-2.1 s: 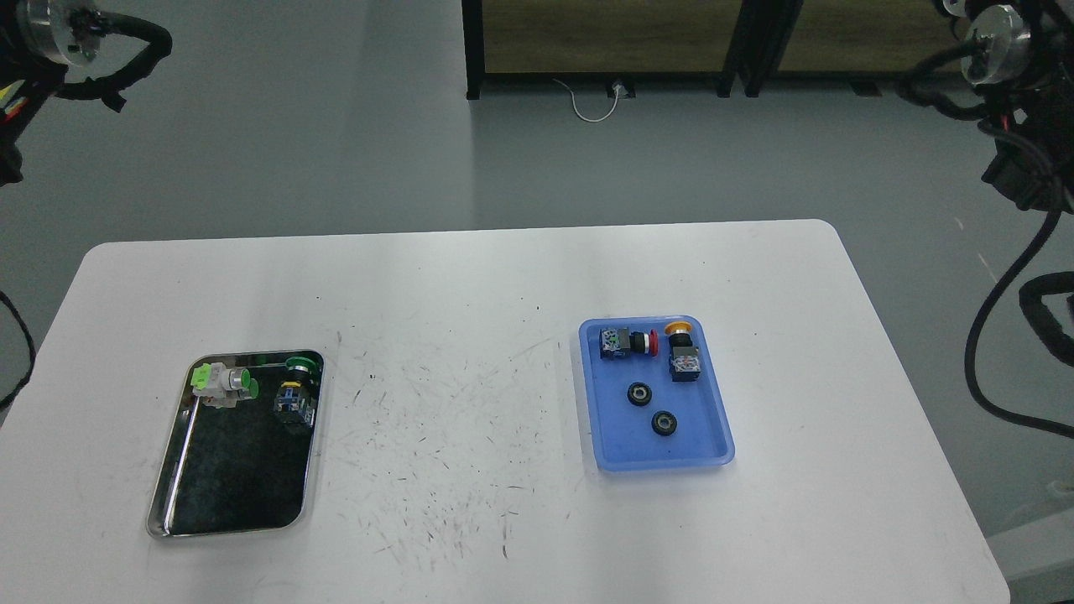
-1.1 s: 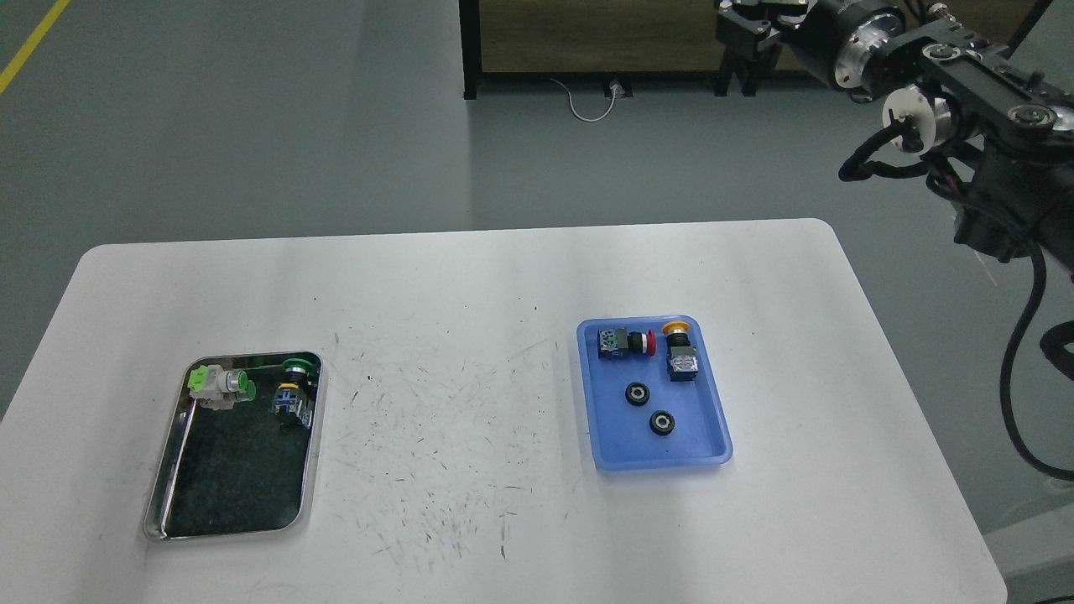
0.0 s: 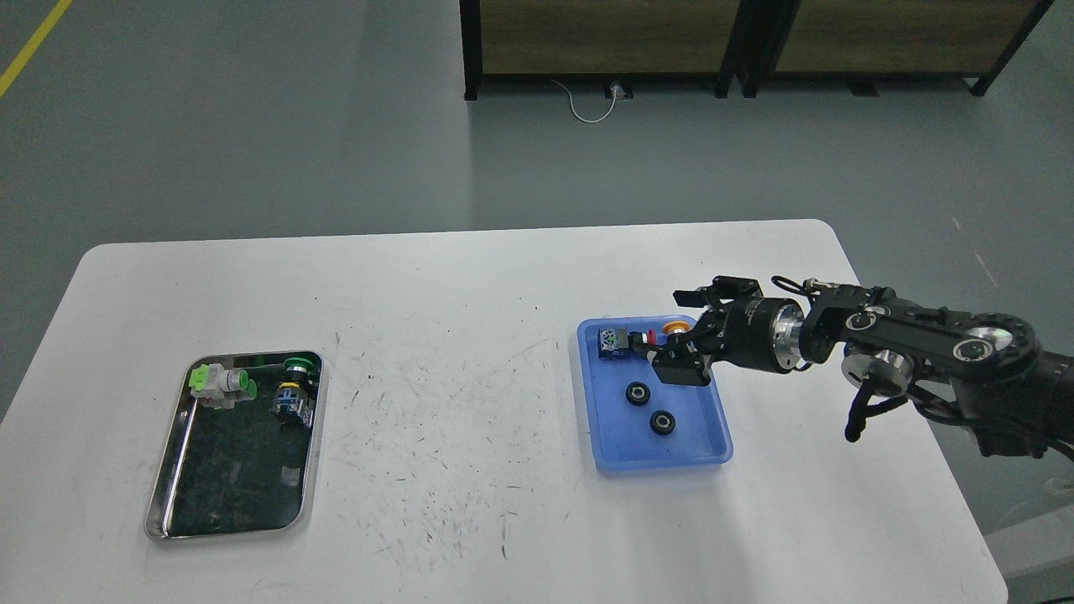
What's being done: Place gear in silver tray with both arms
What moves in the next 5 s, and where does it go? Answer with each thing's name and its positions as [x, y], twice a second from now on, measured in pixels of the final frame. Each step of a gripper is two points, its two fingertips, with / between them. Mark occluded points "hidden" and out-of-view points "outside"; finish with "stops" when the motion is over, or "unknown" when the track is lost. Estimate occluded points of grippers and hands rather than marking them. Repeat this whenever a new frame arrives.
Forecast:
small black gear: [663, 423] [663, 423] [663, 423] [663, 423] [663, 423] [663, 423] [662, 423] [657, 416] [628, 380] [527, 410] [452, 478]
right gripper: [631, 347]/[675, 297] [644, 436]/[680, 384] [647, 442]/[683, 394] [648, 435]/[685, 393] [638, 430]/[671, 394] [641, 436]/[668, 406] [641, 429]/[664, 405] [641, 419]/[656, 400] [614, 379]/[632, 360] [510, 414]/[522, 388] [434, 486]/[442, 455]

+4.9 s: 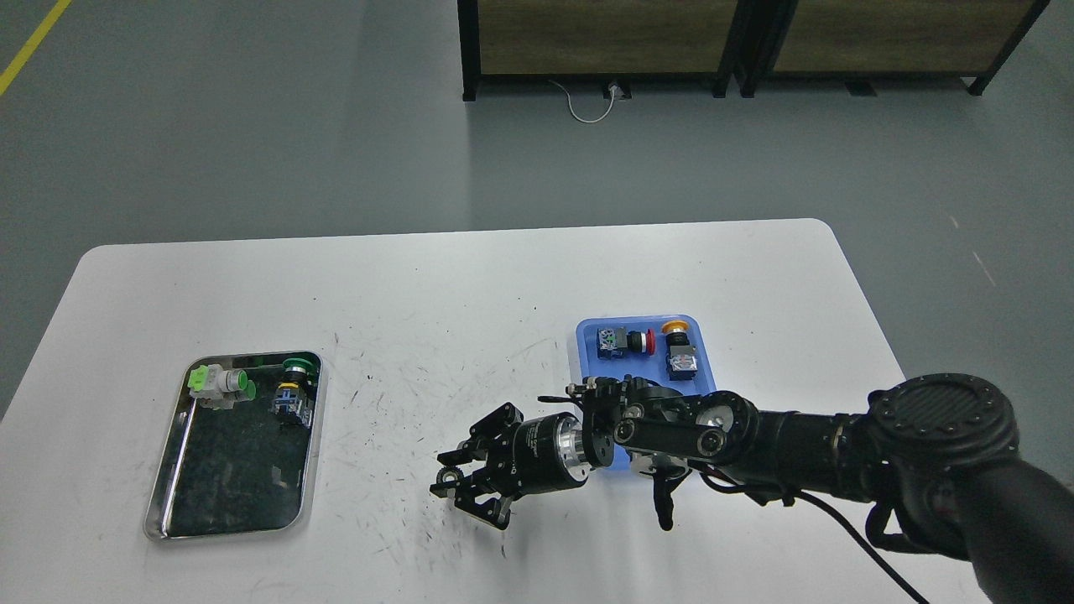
small black gear: [450, 480] [470, 463] [482, 455] [482, 455] [482, 455] [482, 455] [482, 455] [482, 455] [482, 455] [482, 455] [472, 445]
left gripper: outside outside outside outside [99, 57]/[55, 38] [378, 280]/[321, 230] [502, 414]/[455, 356] [500, 467]/[456, 410] [517, 472]/[473, 420] [510, 462]/[473, 420] [494, 450]/[464, 417]
right gripper: [431, 488]/[440, 458] [453, 466]/[461, 435] [467, 445]/[485, 391] [520, 229]/[562, 182] [758, 16]/[801, 0] [879, 0]/[929, 0] [906, 1]/[956, 0] stops

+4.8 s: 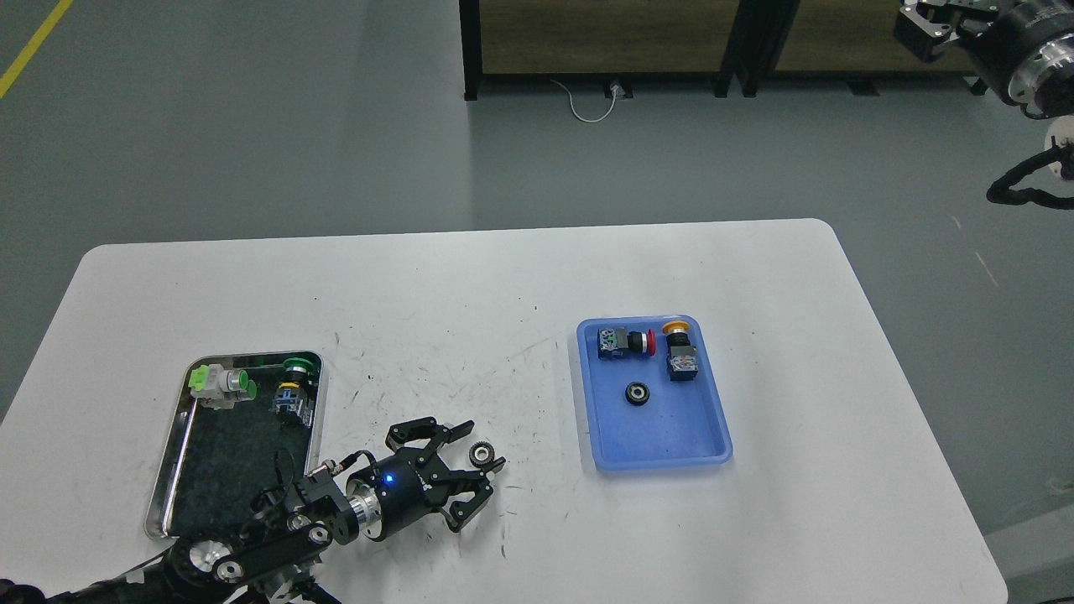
small black gear: [482, 455] [455, 430] [429, 404] [357, 409] [266, 452] [238, 484] stops
left gripper: [505, 460]/[473, 424] [476, 433]/[449, 404] [447, 407]/[426, 384] [375, 410]/[357, 391] [286, 453]/[264, 435] [254, 487]/[223, 466] [216, 445]/[157, 421] [113, 267]/[41, 235] [61, 164]/[0, 130] [52, 146]/[0, 116] [48, 146]/[0, 116]
right gripper: [901, 7]/[950, 0] [901, 7]/[950, 0] [901, 7]/[950, 0] [893, 6]/[942, 0] [871, 5]/[922, 0] [833, 16]/[893, 0] [738, 81]/[803, 43] [660, 249]/[706, 196] [634, 370]/[672, 318] [625, 402]/[658, 352] [618, 405]/[649, 358]

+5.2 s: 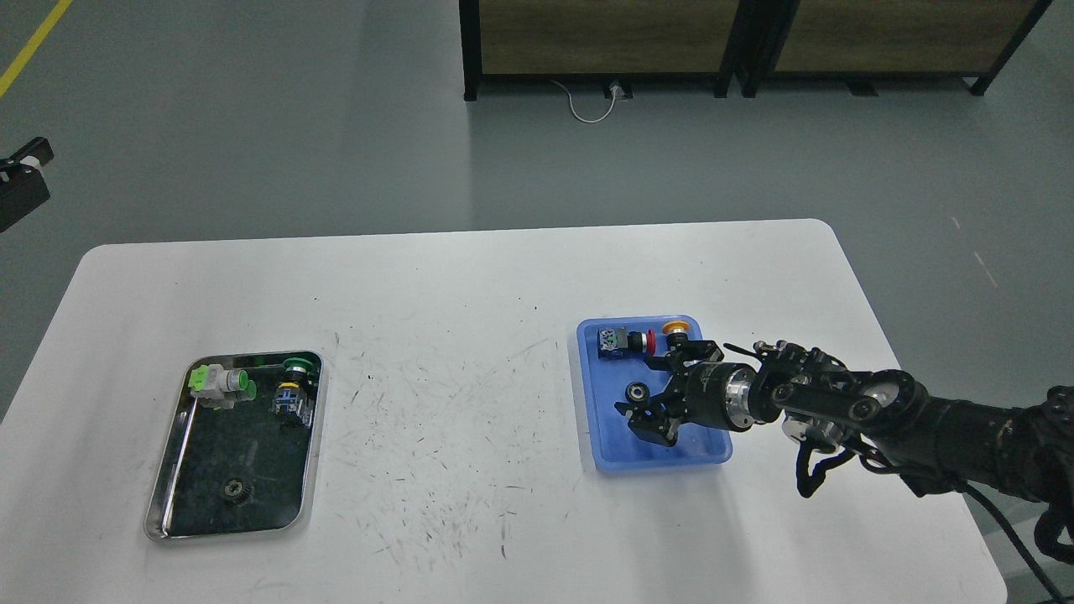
small black gear: [638, 394] [638, 394] [638, 394] [638, 393] [612, 378] [524, 449] [469, 485] stops
left gripper: [47, 146]/[0, 116] [39, 144]/[0, 114] [34, 143]/[0, 112] [32, 143]/[0, 112] [27, 147]/[0, 117] [46, 159]/[0, 127] [49, 164]/[0, 132] [47, 166]/[0, 134] [154, 221]/[86, 176] [328, 337]/[272, 276] [499, 488]/[459, 417]
right gripper: [616, 406]/[646, 361] [621, 408]/[644, 371] [623, 398]/[641, 369] [626, 398]/[641, 374] [600, 382]/[611, 362] [512, 457]/[519, 431] [459, 495]/[464, 465] [473, 468]/[478, 430] [517, 322]/[536, 279] [655, 80]/[696, 41] [765, 5]/[807, 1]

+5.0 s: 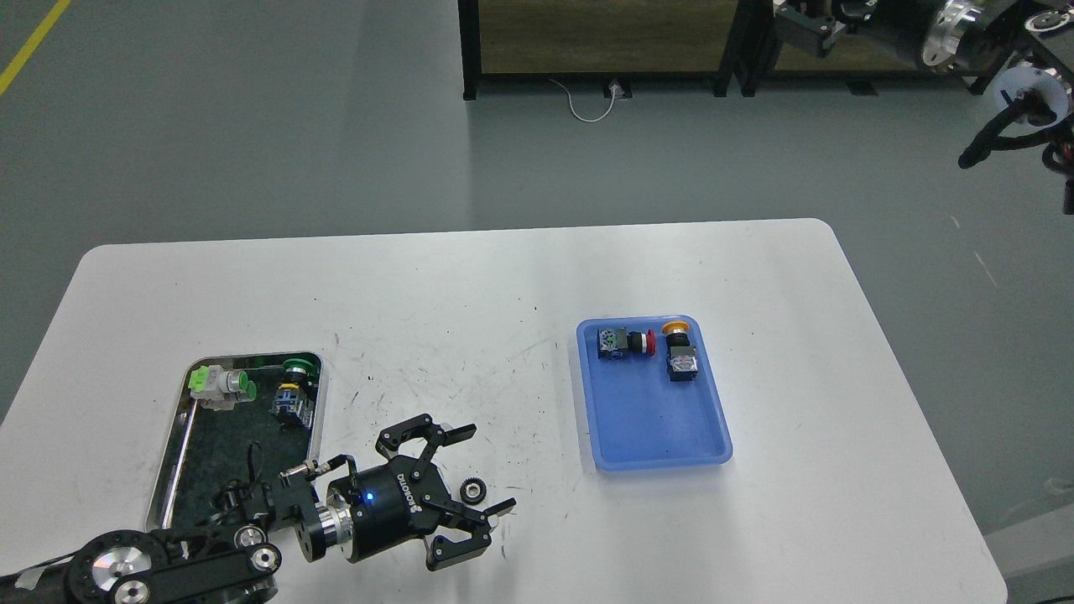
small black gear: [473, 492] [473, 492] [473, 492] [466, 486] [427, 455] [339, 413] [241, 411] [252, 432] stops
left gripper: [513, 502]/[475, 430] [506, 512]/[466, 448] [497, 510]/[456, 456] [484, 497]/[455, 458] [444, 464]/[421, 433] [356, 418]/[336, 394] [260, 413]/[240, 393] [268, 435]/[243, 414] [258, 427]/[196, 397] [168, 218]/[80, 191] outside
right gripper: [774, 0]/[816, 0] [781, 3]/[824, 0] [772, 7]/[819, 0] [770, 13]/[819, 0] [766, 29]/[821, 2] [757, 40]/[815, 3] [750, 32]/[811, 0] [750, 40]/[811, 5] [753, 35]/[819, 2] [812, 0]/[867, 0] outside

